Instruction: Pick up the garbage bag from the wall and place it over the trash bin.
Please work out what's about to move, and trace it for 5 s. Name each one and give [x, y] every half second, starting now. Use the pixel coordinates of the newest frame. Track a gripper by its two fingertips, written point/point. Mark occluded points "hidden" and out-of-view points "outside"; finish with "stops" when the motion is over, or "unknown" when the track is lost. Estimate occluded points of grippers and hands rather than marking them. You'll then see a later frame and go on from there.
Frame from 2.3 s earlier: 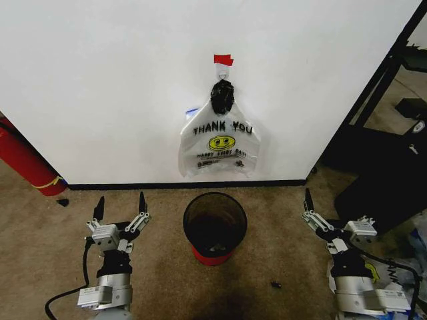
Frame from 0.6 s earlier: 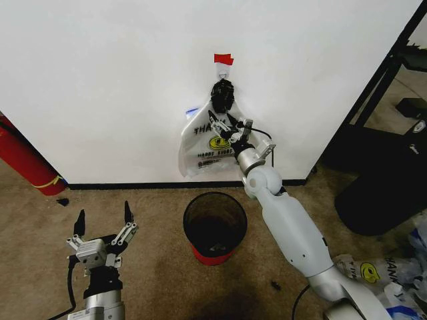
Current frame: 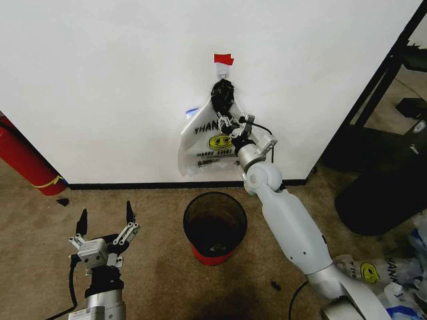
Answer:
clear plastic bag with blue handles: [220, 140] [219, 140] [219, 144] [220, 149] [228, 152] [238, 160] [244, 168] [249, 170] [246, 165] [237, 159] [234, 155]
robot's left gripper: [86, 210]/[127, 202] [87, 209]/[127, 201] [92, 208]/[131, 200] [96, 205]/[135, 199] [100, 202]/[138, 197] [102, 201]/[140, 195] [103, 200]/[140, 195] [102, 202]/[140, 196] [103, 202]/[140, 196] [139, 161]/[173, 164] [223, 140]/[254, 141]
robot's right gripper: [222, 109]/[218, 108] [223, 111]/[223, 111] [234, 135]/[234, 135] [245, 160]/[245, 160] [264, 184]/[264, 184] [282, 210]/[282, 210] [282, 240]/[282, 240] [285, 256]/[285, 256] [287, 255]/[287, 255] [273, 196]/[272, 196] [267, 196]/[267, 196]

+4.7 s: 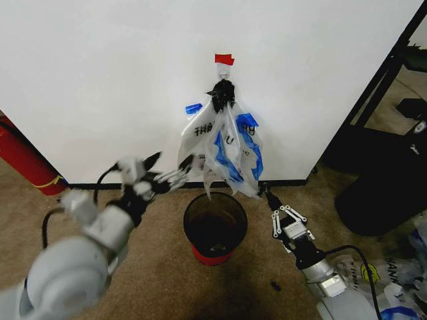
clear plastic bag with blue handles: [234, 156] [235, 154] [234, 154] [236, 155] [233, 154] [226, 154] [219, 153] [219, 153] [219, 153] [220, 153] [225, 151]
robot's left gripper: [170, 151]/[200, 152] [232, 144]/[262, 144] [216, 150]/[241, 153] [213, 156]/[236, 161] [221, 160]/[232, 161] [227, 161]/[228, 161] [206, 151]/[206, 151] [207, 150]/[207, 150] [209, 149]/[209, 149] [211, 149]/[212, 149] [203, 148]/[203, 148]
robot's right gripper: [266, 193]/[265, 193] [270, 197]/[270, 197] [273, 198]/[272, 198] [272, 198]/[272, 198] [274, 197]/[274, 197] [276, 196]/[276, 196] [284, 191]/[273, 196] [284, 164]/[264, 170] [254, 163]/[237, 166] [235, 166]/[231, 166] [246, 163]/[246, 163]

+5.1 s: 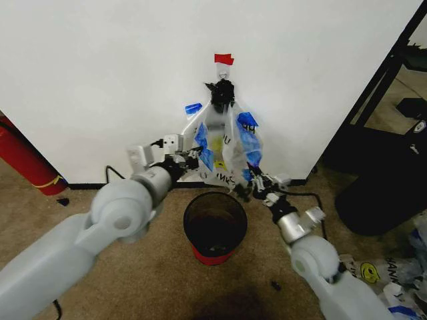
clear plastic bag with blue handles: [227, 151] [225, 165] [223, 176] [222, 171] [224, 176] [227, 184] [226, 193] [223, 203] [220, 214] [220, 231] [216, 233]
robot's left gripper: [199, 148]/[199, 148] [190, 172]/[190, 172] [180, 174]/[180, 174] [158, 140]/[159, 140] [159, 124]/[159, 124] [176, 152]/[176, 152] [183, 166]/[183, 166] [180, 194]/[180, 194] [170, 208]/[170, 208] [168, 239]/[168, 239] [169, 255]/[169, 255]
robot's right gripper: [251, 164]/[251, 164] [257, 187]/[257, 187] [267, 195]/[267, 196] [286, 185]/[285, 185] [309, 170]/[309, 170] [297, 185]/[297, 185] [272, 188]/[272, 188] [265, 212]/[264, 212] [266, 223]/[266, 223] [266, 243]/[266, 243] [256, 237]/[256, 237]

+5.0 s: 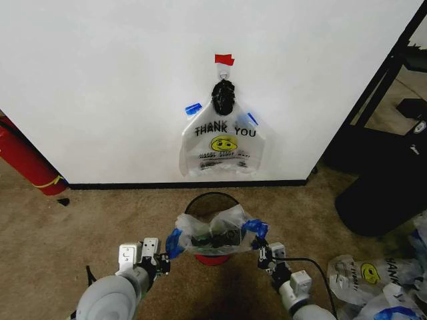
clear plastic bag with blue handles: [216, 233] [216, 238] [217, 238] [217, 239] [218, 239] [218, 239] [218, 239] [219, 240] [222, 237] [220, 227] [216, 215]
black mesh bin with red base: [215, 227] [215, 227] [215, 227] [215, 227] [215, 227] [215, 227] [215, 227] [215, 227] [218, 224] [211, 218] [202, 213]
robot's left gripper: [169, 255]/[169, 255] [165, 260]/[165, 260] [168, 245]/[171, 245] [152, 264]/[173, 266] [161, 197]/[191, 201] [180, 192]/[201, 204] [200, 194]/[215, 208] [204, 200]/[212, 207] [205, 197]/[205, 198] [183, 191]/[184, 190] [174, 203]/[175, 203]
robot's right gripper: [256, 237]/[256, 237] [260, 240]/[260, 240] [263, 233]/[259, 234] [281, 246]/[263, 252] [304, 223]/[275, 231] [339, 216]/[302, 221] [367, 220]/[325, 221] [368, 216]/[326, 217] [364, 215]/[322, 216] [353, 217]/[316, 217] [343, 218]/[307, 219]

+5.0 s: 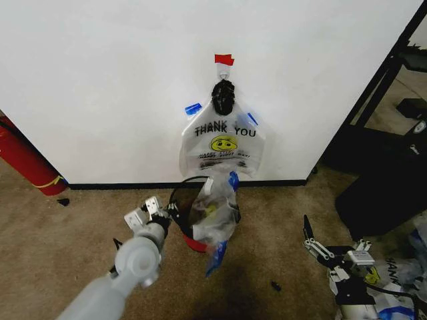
clear plastic bag with blue handles: [216, 215] [213, 219] [211, 224] [211, 225] [211, 225] [211, 225] [212, 225] [211, 222] [208, 218] [209, 220] [210, 222]
black mesh bin with red base: [202, 213] [200, 219] [198, 221] stops
robot's left gripper: [174, 203]/[175, 203] [172, 208]/[172, 208] [162, 209]/[173, 205] [175, 192]/[201, 192] [212, 215]/[235, 221] [218, 216]/[229, 219] [224, 218]/[224, 218] [200, 201]/[200, 201] [179, 195]/[179, 195] [186, 195]/[193, 195] [178, 186]/[202, 187]
robot's right gripper: [343, 218]/[307, 219] [341, 218]/[305, 219] [340, 217]/[304, 218] [356, 220]/[320, 217] [359, 223]/[322, 218] [358, 223]/[322, 218] [357, 223]/[321, 219] [351, 223]/[316, 219] [337, 221]/[305, 217] [301, 218]/[275, 214] [254, 212]/[231, 211]

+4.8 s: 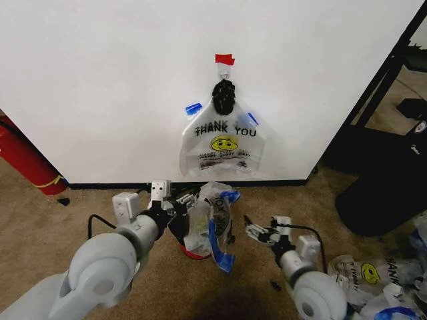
clear plastic bag with blue handles: [210, 222] [210, 222] [211, 222] [211, 222] [213, 224] [214, 223] [223, 215] [235, 210] [247, 214] [250, 217] [252, 215]
black mesh bin with red base: [197, 221] [197, 221] [197, 221] [197, 221] [198, 221] [199, 221] [208, 216] [218, 212] [231, 212] stops
robot's left gripper: [181, 189]/[199, 189] [176, 188]/[205, 189] [179, 187]/[208, 188] [181, 190]/[209, 191] [181, 191]/[209, 191] [181, 192]/[209, 193] [185, 186]/[214, 189] [228, 179]/[254, 192] [229, 175]/[249, 195] [237, 186]/[253, 205] [242, 199]/[250, 210]
robot's right gripper: [270, 218]/[246, 217] [244, 214]/[220, 213] [235, 216]/[211, 212] [235, 223]/[212, 218] [230, 224]/[216, 220] [223, 223]/[223, 223] [225, 210]/[225, 210] [248, 208]/[248, 208] [260, 212]/[260, 212] stops

